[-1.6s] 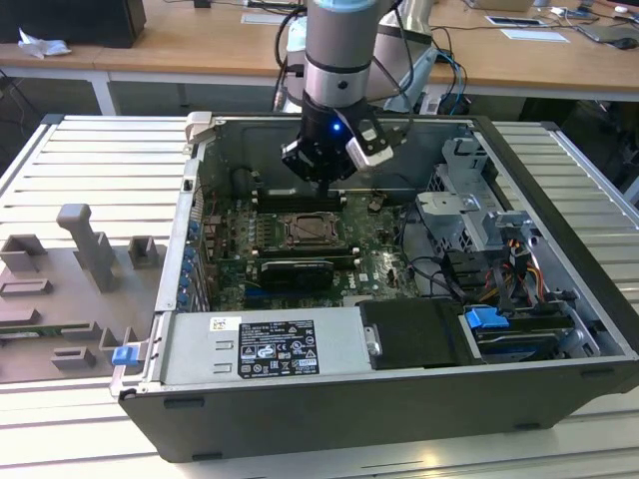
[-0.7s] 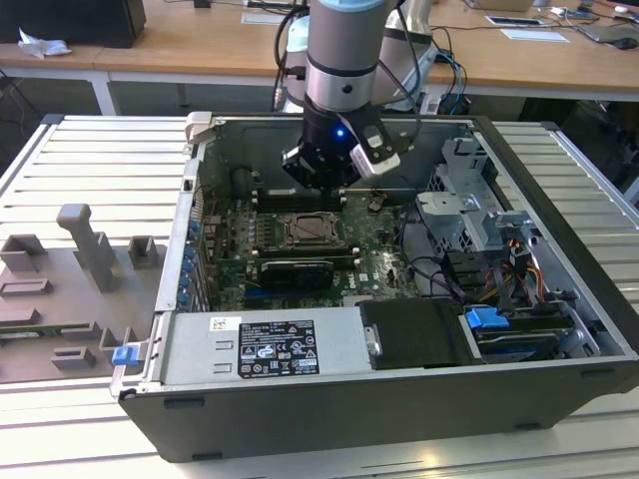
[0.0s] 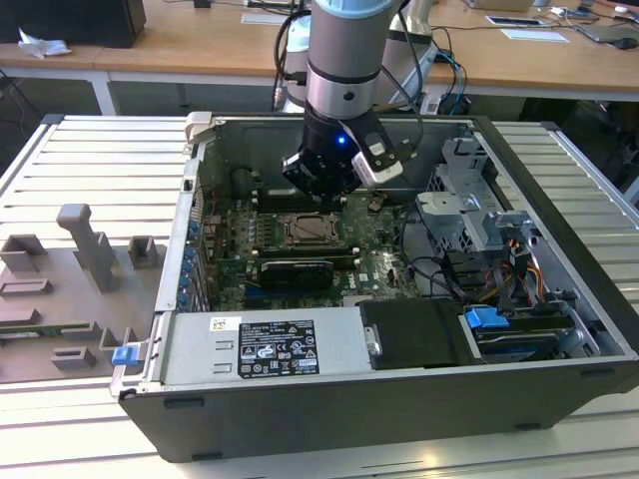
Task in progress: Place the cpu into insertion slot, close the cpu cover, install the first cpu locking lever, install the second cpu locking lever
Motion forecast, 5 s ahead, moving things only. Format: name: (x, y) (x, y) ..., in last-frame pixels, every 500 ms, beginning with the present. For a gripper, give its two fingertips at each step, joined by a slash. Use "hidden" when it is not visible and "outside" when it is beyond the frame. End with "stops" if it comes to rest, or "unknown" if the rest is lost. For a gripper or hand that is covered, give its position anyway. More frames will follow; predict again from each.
gripper: (325, 212)/(325, 212) (325, 215)/(324, 215) (325, 218)/(325, 218) (324, 221)/(323, 221) (322, 228)/(322, 228) (322, 230)/(321, 230) (319, 231)/(318, 231) (314, 232)/(314, 232) (306, 234)/(306, 234) (299, 241)/(299, 241) (297, 241)/(297, 241)

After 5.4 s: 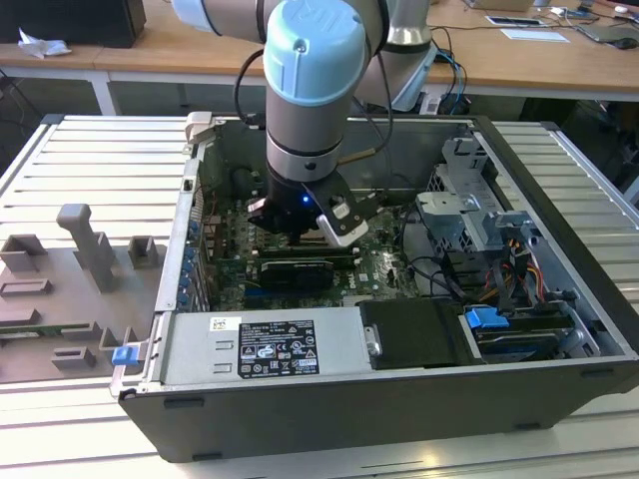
gripper: (295, 243)/(294, 243) (293, 244)/(292, 244) (290, 246)/(289, 246) (288, 247)/(288, 248) (288, 248)/(288, 248) (287, 248)/(287, 248) (286, 248)/(285, 248) (284, 246)/(284, 247) (283, 247)/(282, 247) (282, 243)/(282, 243) (282, 239)/(282, 239)

